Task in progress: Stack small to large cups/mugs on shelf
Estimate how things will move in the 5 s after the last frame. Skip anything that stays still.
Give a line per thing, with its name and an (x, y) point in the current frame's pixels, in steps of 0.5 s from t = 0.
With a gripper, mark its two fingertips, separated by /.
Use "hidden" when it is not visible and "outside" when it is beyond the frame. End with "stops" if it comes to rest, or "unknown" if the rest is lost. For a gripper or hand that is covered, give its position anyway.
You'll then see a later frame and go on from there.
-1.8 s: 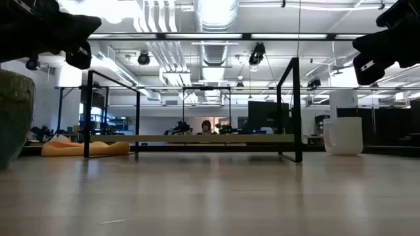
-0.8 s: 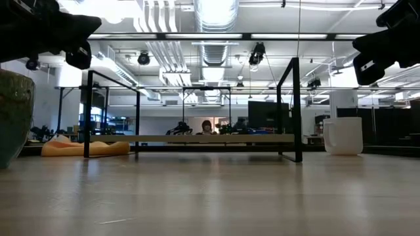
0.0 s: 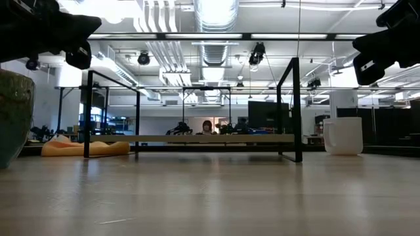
robot's left gripper: (98, 25)/(98, 25) (99, 25)/(99, 25) (99, 25)/(99, 25) (99, 25)/(99, 25) (99, 25)/(99, 25) (106, 25)/(106, 25) (117, 22)/(117, 22) (121, 8)/(121, 8) outside outside outside
robot's right gripper: (354, 45)/(354, 45) (354, 45)/(354, 45) (354, 45)/(354, 45) (354, 45)/(354, 45) (354, 42)/(354, 42) (357, 13)/(357, 13) (350, 2)/(350, 2) (354, 33)/(354, 34) (372, 65)/(371, 64) (358, 59)/(359, 58) (341, 72)/(342, 72)

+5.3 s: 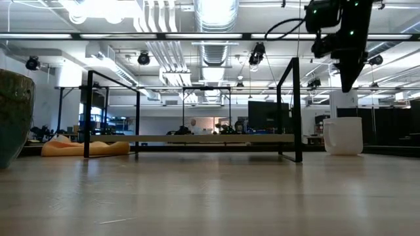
white mug: (343, 136) (343, 136) (343, 136) (343, 136) (343, 136) (341, 136) (341, 127) (329, 86) (296, 58) (255, 58) (239, 74)
robot's right gripper: (344, 93)/(345, 93) (346, 114)/(346, 114) (344, 117)/(344, 116) (339, 116)/(339, 116) (334, 119)/(335, 119) (334, 126)/(334, 125) (337, 122)/(337, 122) (326, 74)/(326, 74) (287, 16)/(287, 16) (253, 43)/(253, 43) (251, 65)/(251, 65)

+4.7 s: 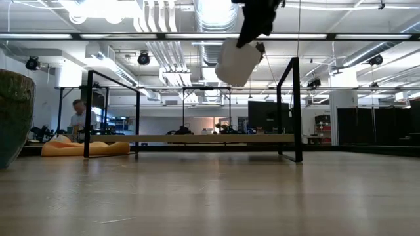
white mug: (238, 62) (240, 83) (245, 95) (249, 108) (250, 113) stops
robot's left gripper: outside outside outside outside outside outside (101, 2)/(100, 2) (100, 3)/(99, 3) (106, 1)/outside (121, 17)/(118, 13) (136, 23)/(133, 20)
robot's right gripper: (238, 48)/(238, 48) (239, 67)/(239, 67) (244, 86)/(244, 86) (248, 95)/(248, 95) (245, 100)/(245, 100) (243, 94)/(245, 96) (247, 53)/(249, 56) (283, 6)/(285, 10) (348, 32)/(352, 33) outside outside

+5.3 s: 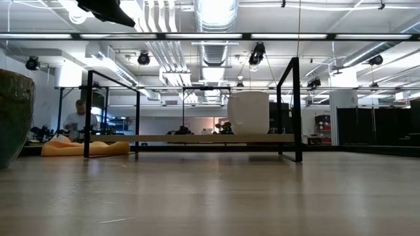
green glazed mug: (12, 118) (12, 118) (12, 118) (21, 112) (32, 104) (43, 96) (144, 56) (172, 88) (186, 94) (184, 98) (184, 103)
robot's left gripper: (134, 20)/(131, 17) (90, 41)/(87, 32) (24, 74)/(19, 65) outside outside (35, 71)/(33, 70) (147, 37)/(146, 36) (180, 73)/(180, 73) (193, 79)/(193, 79) (193, 83)/(193, 82) (192, 87)/(193, 87)
robot's right gripper: outside outside (331, 22)/(333, 25) (324, 24)/(326, 26) (319, 23)/(321, 25) (319, 22)/(321, 25) (315, 23)/(317, 25) (309, 27)/(312, 29) stops

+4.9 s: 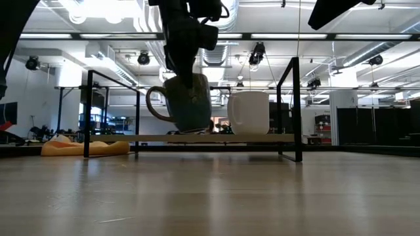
green glazed mug: (184, 103) (187, 105) (189, 106) (190, 106) (192, 107) stops
robot's left gripper: (192, 87)/(192, 87) (196, 91)/(196, 90) (197, 92)/(197, 91) (198, 93)/(198, 92) (201, 92)/(202, 92) (200, 93)/(201, 92) (199, 94)/(199, 92) (198, 77)/(198, 74) (175, 33)/(173, 28) (161, 18)/(159, 13) (165, 26)/(163, 22)
robot's right gripper: (310, 27)/(312, 29) (310, 27)/(312, 29) (310, 27)/(312, 29) (310, 27)/(312, 29) (310, 27)/(312, 29) (311, 28)/(312, 29) (311, 28)/(312, 29) (315, 29)/(315, 31) outside outside outside

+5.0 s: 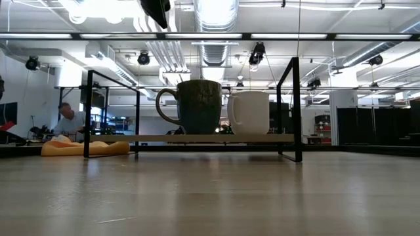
tall black cup: hidden hidden hidden hidden (352, 47) (238, 49) (205, 66) (207, 92) (209, 113) (205, 113) (201, 112)
robot's left gripper: (165, 26)/(163, 22) (166, 26)/(163, 22) (166, 26)/(163, 22) (166, 26)/(163, 22) (145, 33)/(140, 29) (139, 29)/(132, 24) (121, 16)/(113, 11) (106, 34)/(97, 29) (109, 51)/(101, 46) (115, 50)/(107, 46) (115, 50)/(107, 45)
robot's right gripper: outside outside outside outside outside (254, 10)/(254, 10) (220, 38)/(220, 39) (208, 47)/(208, 47) (223, 76)/(223, 76) (217, 67)/(216, 69) (197, 54)/(197, 58)

